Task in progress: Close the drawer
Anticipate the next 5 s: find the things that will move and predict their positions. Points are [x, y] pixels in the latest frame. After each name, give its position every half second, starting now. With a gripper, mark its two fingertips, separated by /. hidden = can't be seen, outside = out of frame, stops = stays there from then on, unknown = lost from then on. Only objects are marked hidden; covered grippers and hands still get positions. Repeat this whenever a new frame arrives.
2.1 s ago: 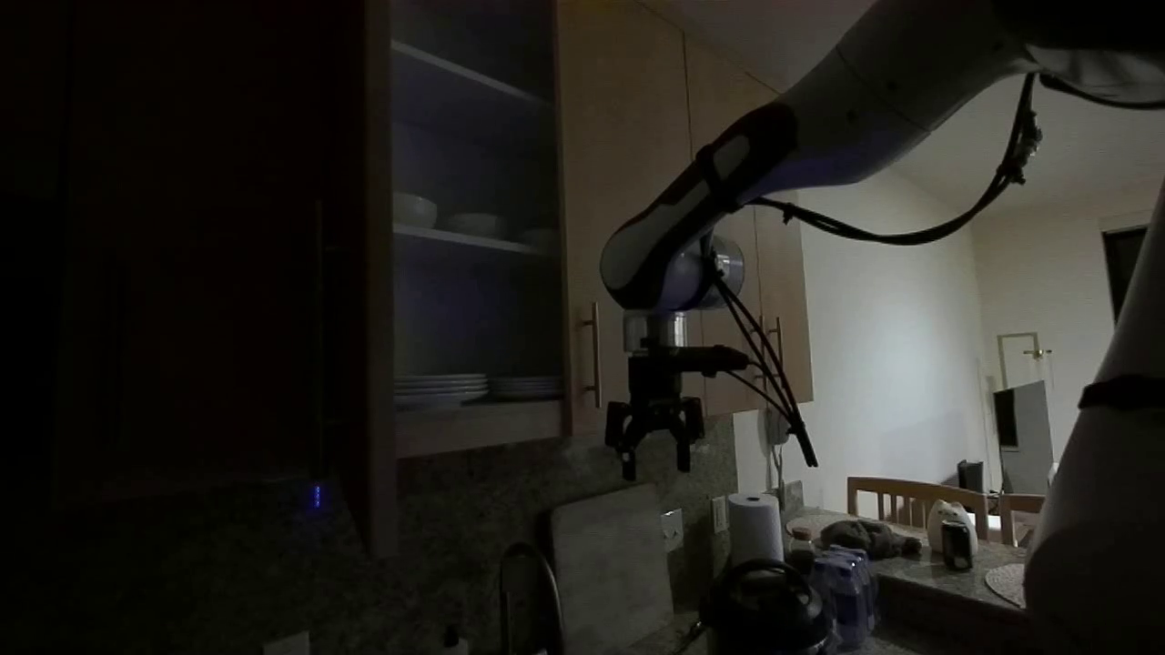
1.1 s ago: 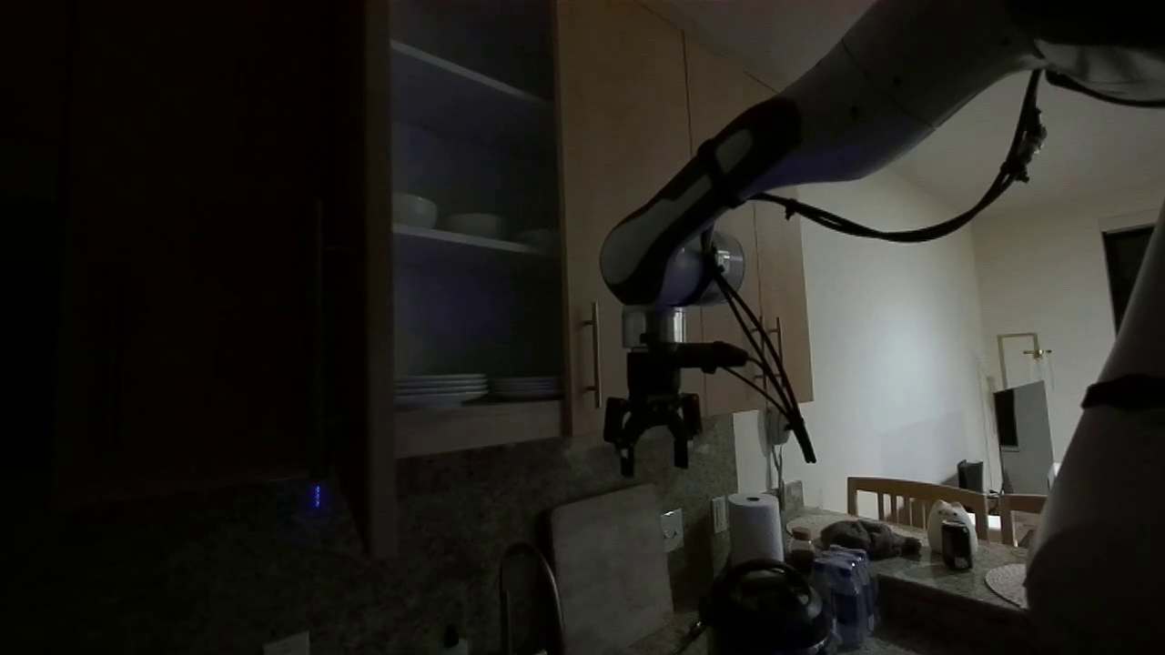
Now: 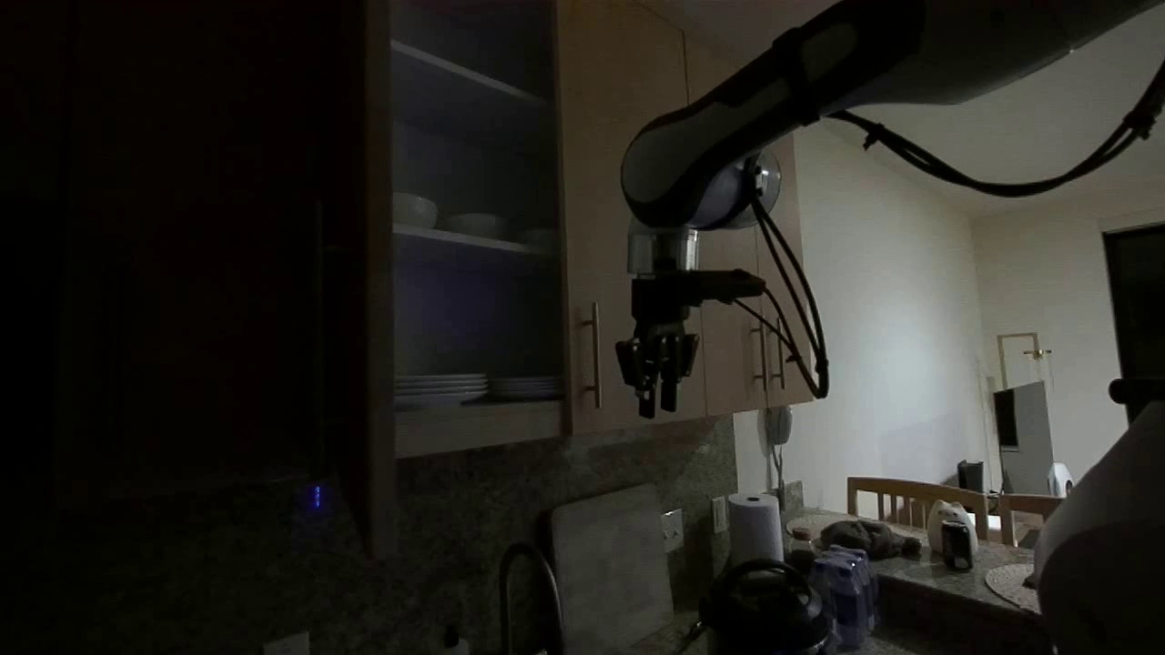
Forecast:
gripper: [669, 411]/[648, 417] [662, 388]/[660, 388] [655, 335]/[652, 336] [629, 293]/[626, 294] [586, 289]/[584, 290] [573, 266]/[570, 267] [558, 246]/[555, 248] [535, 224]/[533, 227] [505, 178]/[503, 182] [477, 132]/[476, 135] [450, 137]/[449, 141]

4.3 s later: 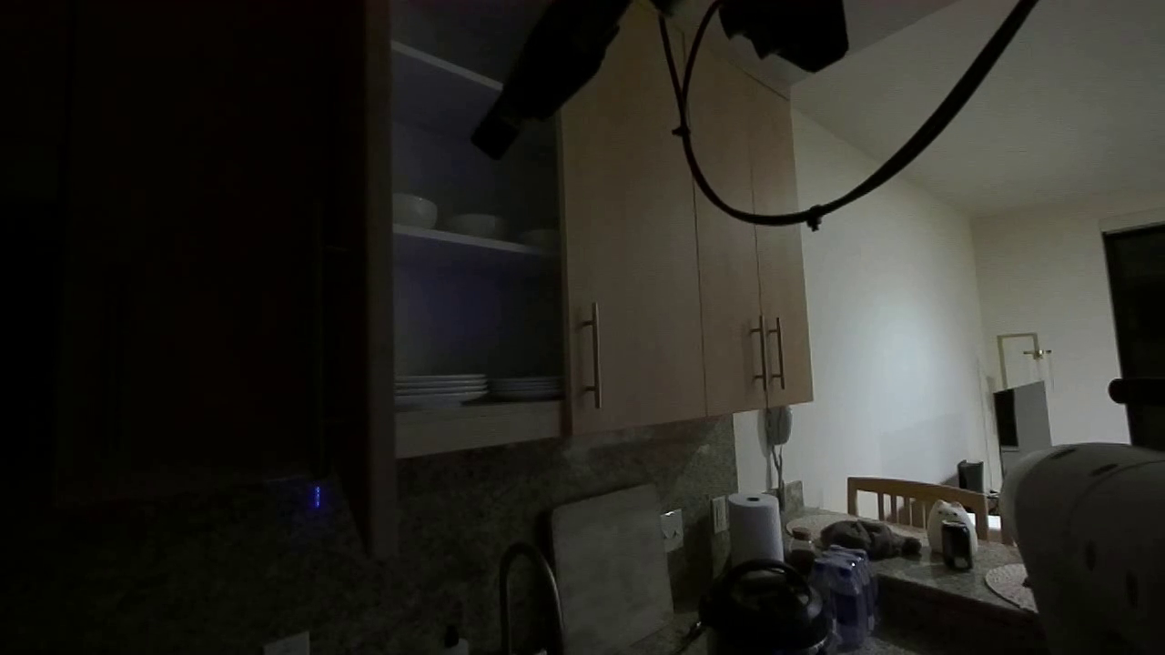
wooden cabinet door: [362, 269] [362, 269] [362, 269] [362, 269] [362, 269] [362, 269] [376, 266] [393, 262] [428, 254] [457, 246] [470, 240]
gripper: [486, 145]/[484, 148] [459, 128]/[457, 132] [425, 139]/[423, 144] [375, 114]/[374, 119] [340, 108]/[339, 113] [302, 117]/[301, 123] [312, 131]/[311, 136] [344, 134]/[342, 138] [407, 144]/[405, 147] [496, 154]/[493, 156] [554, 183]/[551, 185]

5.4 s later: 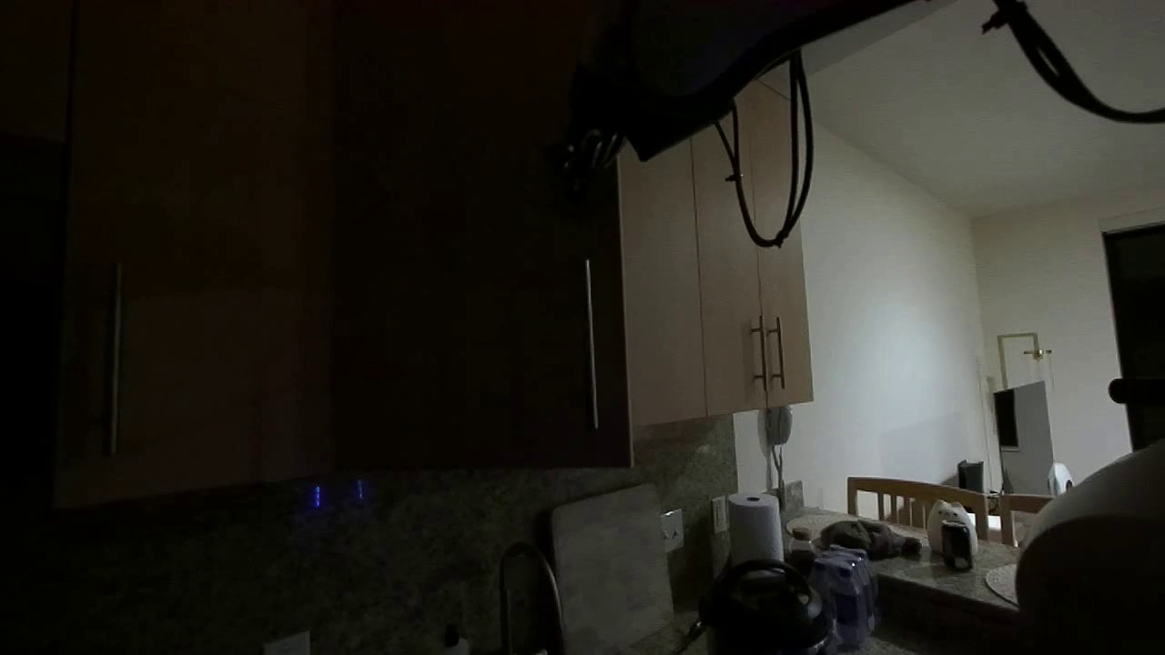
wooden cabinet door: [477, 237] [477, 235] [477, 234] [476, 233] [474, 233] [472, 232] [470, 231] [467, 231] [463, 231] [456, 229] [450, 227]
gripper: [575, 197]/[572, 199] [591, 196]/[587, 198] [597, 194]/[593, 195] [604, 184]/[600, 185] [613, 183]/[610, 184] [625, 196]/[621, 197] [618, 210]/[614, 211] [610, 217]/[607, 218] [601, 226]/[598, 226] [589, 233]/[586, 234] [562, 254]/[559, 255]

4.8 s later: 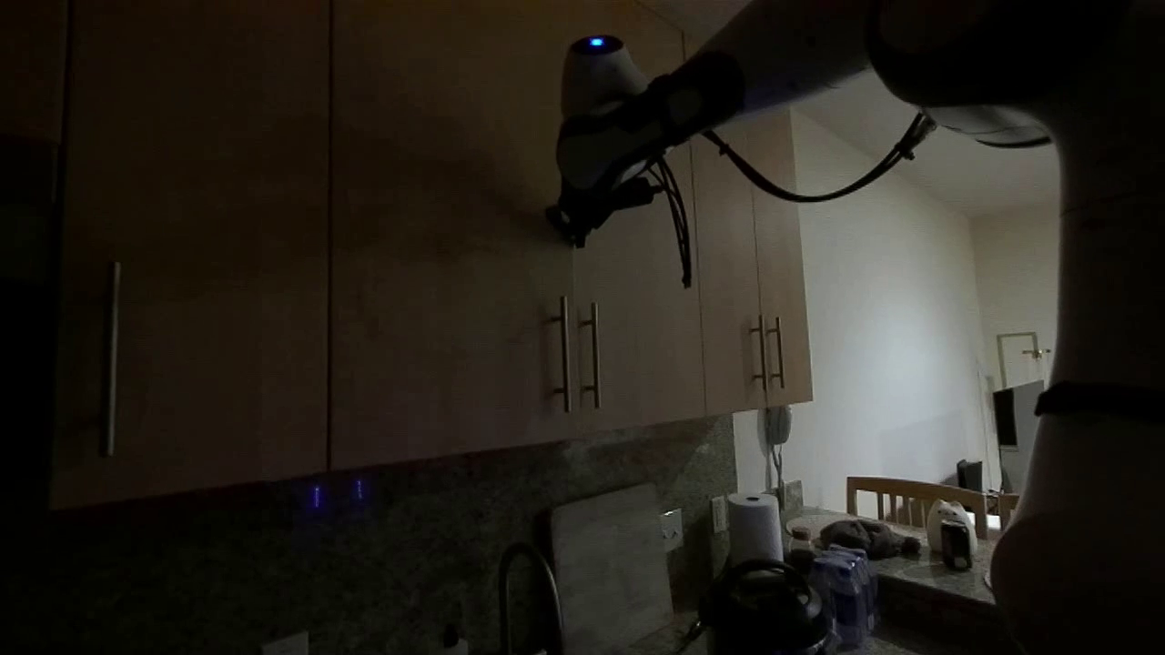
gripper: [581, 243]/[578, 244] [545, 255]/[542, 256] [556, 242]/[552, 242] [573, 280]/[570, 280] [626, 347]/[622, 348] [644, 409]/[640, 409] [673, 420]/[669, 420] [711, 404]/[708, 405] [722, 405]/[718, 406] [727, 404]/[713, 408] [741, 402]/[705, 412]

